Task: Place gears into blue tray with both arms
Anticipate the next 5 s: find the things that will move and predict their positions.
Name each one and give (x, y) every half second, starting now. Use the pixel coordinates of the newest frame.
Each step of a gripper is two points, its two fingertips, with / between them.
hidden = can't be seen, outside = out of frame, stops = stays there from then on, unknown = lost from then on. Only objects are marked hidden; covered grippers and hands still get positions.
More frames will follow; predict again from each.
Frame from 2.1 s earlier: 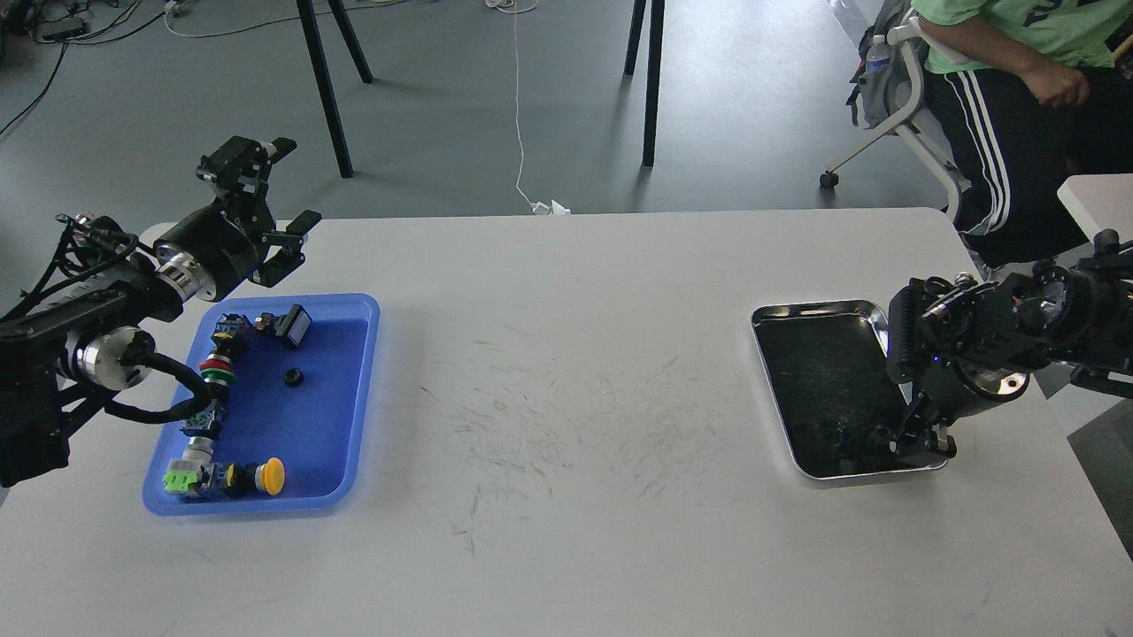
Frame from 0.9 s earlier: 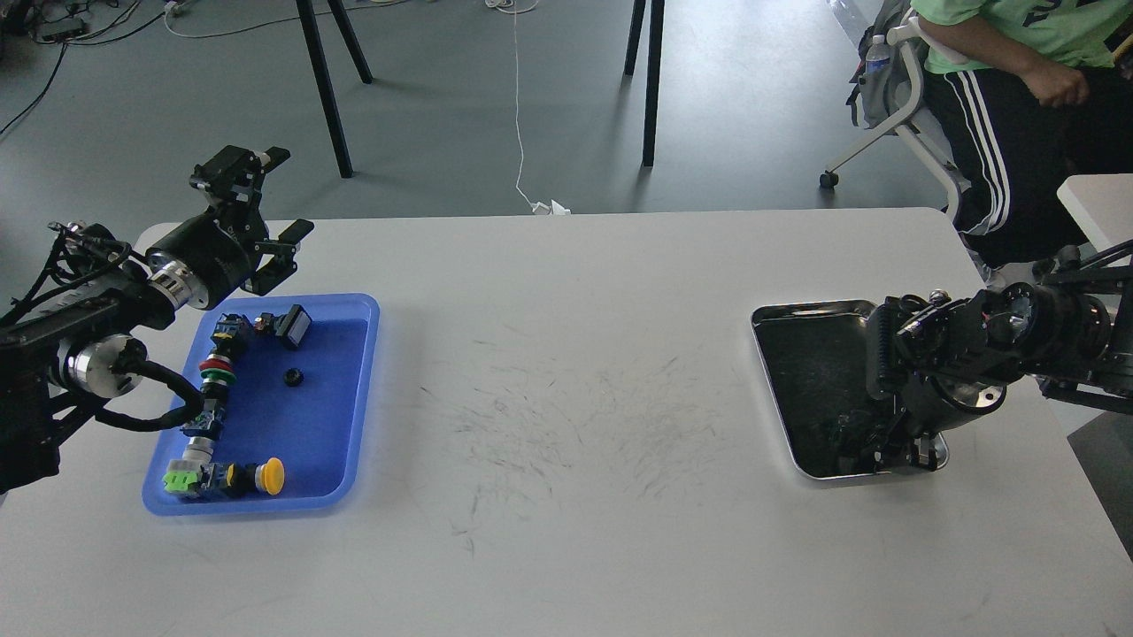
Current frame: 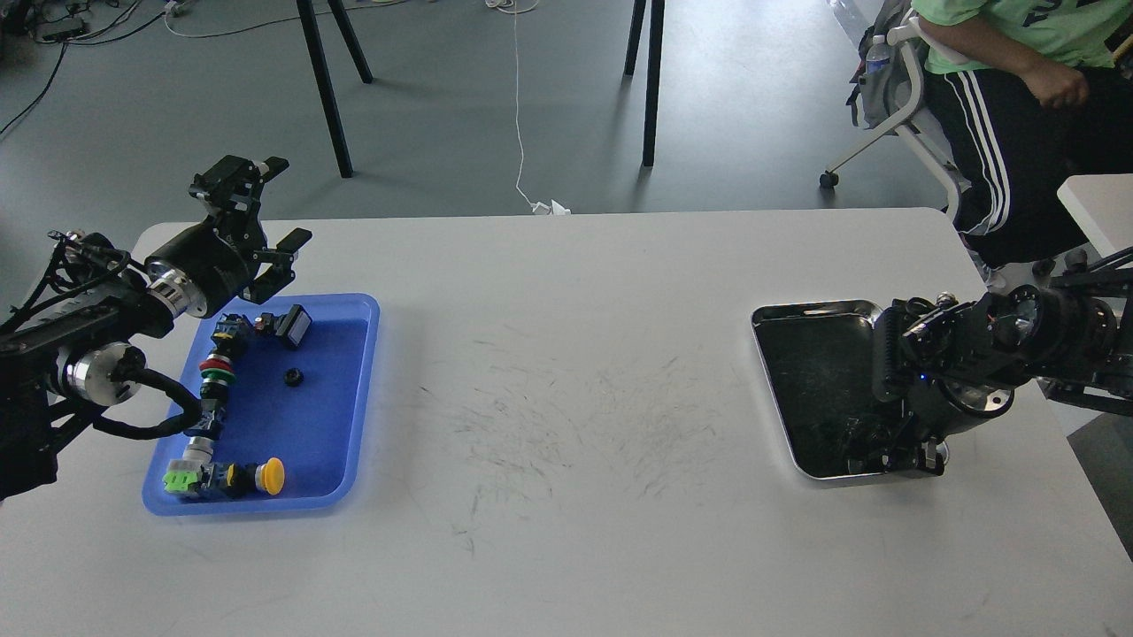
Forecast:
small black gear: (880, 435) (880, 433) (882, 424) (841, 386) (690, 354) (539, 323) (487, 341) (501, 388) (503, 417) (487, 423) (485, 423)
robot's left gripper: (278, 164)/(303, 230) (277, 168)/(302, 233) (277, 168)/(301, 233) (268, 171)/(293, 236) (236, 163)/(264, 230) (231, 159)/(260, 226) (221, 165)/(252, 231) (212, 162)/(246, 228) (212, 161)/(246, 227) (199, 152)/(236, 219) (175, 129)/(221, 196)
robot's right gripper: (883, 462)/(885, 414) (881, 447)/(882, 423) (886, 438)/(886, 427) (869, 351)/(869, 350) (698, 251)/(699, 250) (499, 298)/(499, 298) (493, 345)/(493, 344) (506, 396)/(506, 395) (503, 430)/(523, 391) (501, 420)/(527, 375) (485, 288)/(527, 253)

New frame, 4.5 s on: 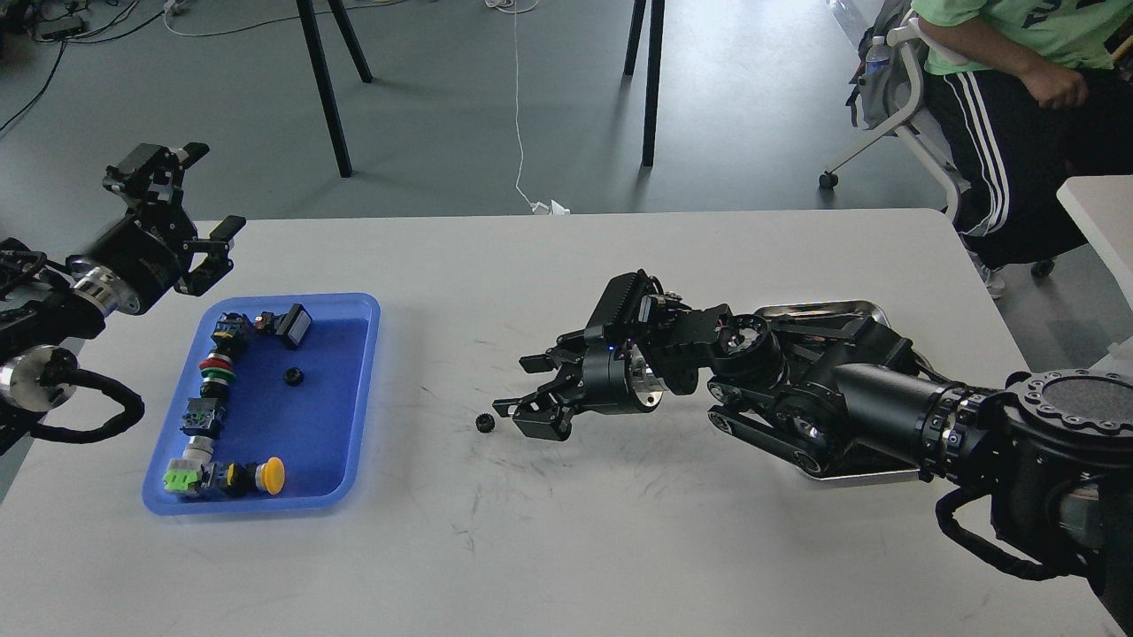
robot's left gripper: (194, 145)/(234, 212) (171, 127)/(220, 194) (218, 142)/(259, 211) (291, 213)/(284, 270) (287, 217)/(282, 278) (324, 266)/(297, 301) (357, 374)/(313, 368) (391, 398)/(348, 373) (498, 391)/(460, 352) (504, 415)/(466, 372) (449, 459)/(417, 408)
robot's right gripper: (500, 412)/(526, 368) (486, 259)/(530, 229) (517, 95)/(560, 113) (621, 73)/(653, 107) (654, 76)/(683, 112) (672, 79)/(698, 118) (715, 75)/(733, 121) (778, 83)/(777, 140) (794, 86)/(792, 143) (804, 79)/(801, 137) (803, 83)/(801, 141)

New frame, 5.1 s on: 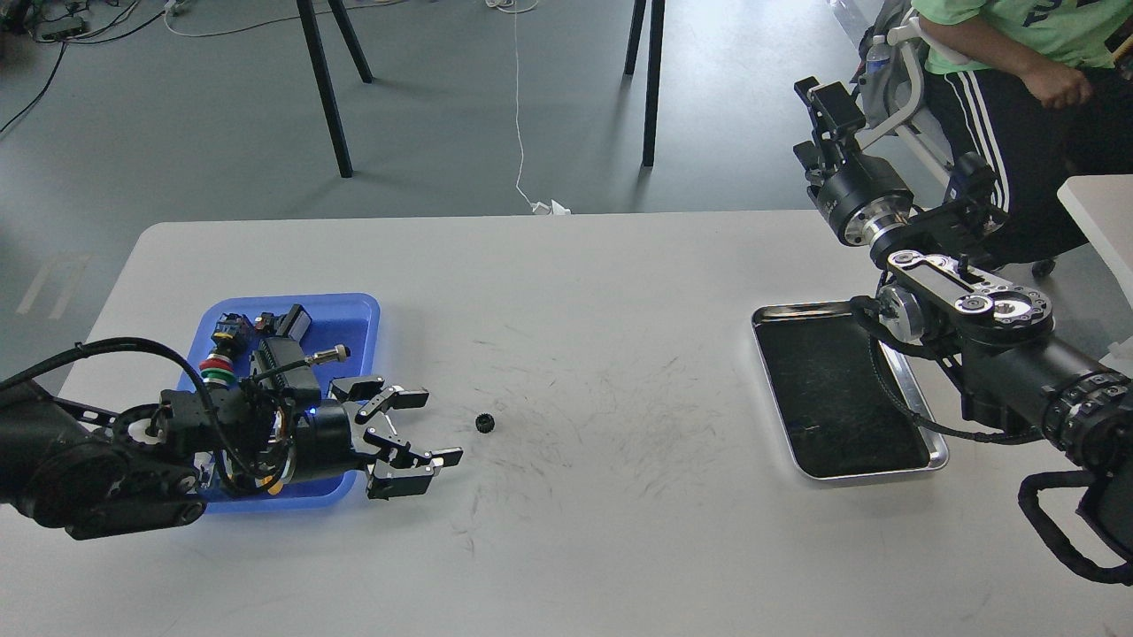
small black gear: (485, 423) (485, 423) (485, 423) (485, 423) (485, 423) (485, 423) (485, 423) (485, 423) (448, 402) (340, 351) (297, 389)
robot's left gripper: (455, 455)/(423, 404) (470, 452)/(440, 401) (483, 446)/(457, 400) (489, 450)/(467, 409) (499, 447)/(477, 407) (497, 439)/(480, 408) (495, 435)/(484, 414) (489, 427)/(483, 416) (462, 409)/(458, 403) (344, 345)/(339, 340) (301, 390)/(294, 384)
robot's right gripper: (803, 85)/(801, 143) (837, 113)/(825, 172) (844, 110)/(828, 170) (840, 115)/(826, 174) (838, 116)/(825, 175) (838, 117)/(825, 176) (839, 118)/(825, 177) (839, 118)/(825, 177) (843, 116)/(830, 175) (843, 114)/(830, 173) (830, 121)/(820, 179)

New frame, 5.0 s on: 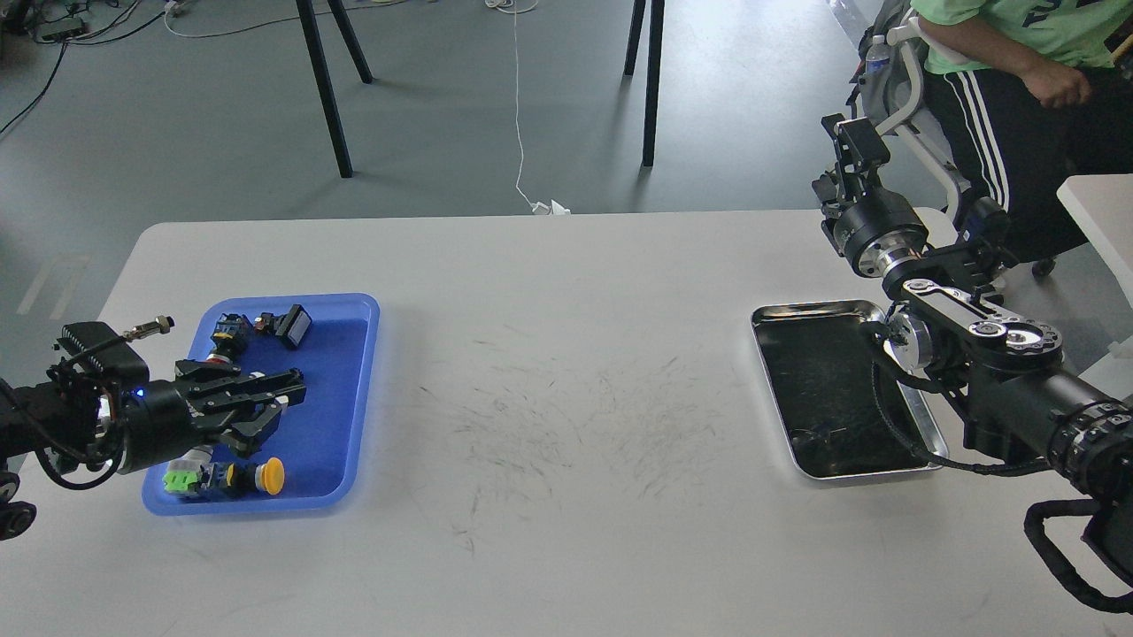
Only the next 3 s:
small black gear: (297, 387) (292, 407) (294, 418) stops
robot's left gripper: (301, 386)/(294, 380) (299, 407)/(287, 396) (300, 416)/(274, 394) (269, 252)/(224, 247) (202, 84)/(184, 132) (252, 93)/(248, 155) (281, 71)/(308, 146)
robot's right gripper: (830, 120)/(820, 179) (828, 121)/(818, 179) (826, 122)/(817, 180) (805, 96)/(791, 158) (805, 49)/(785, 116) (800, 39)/(774, 112) (799, 38)/(760, 113)

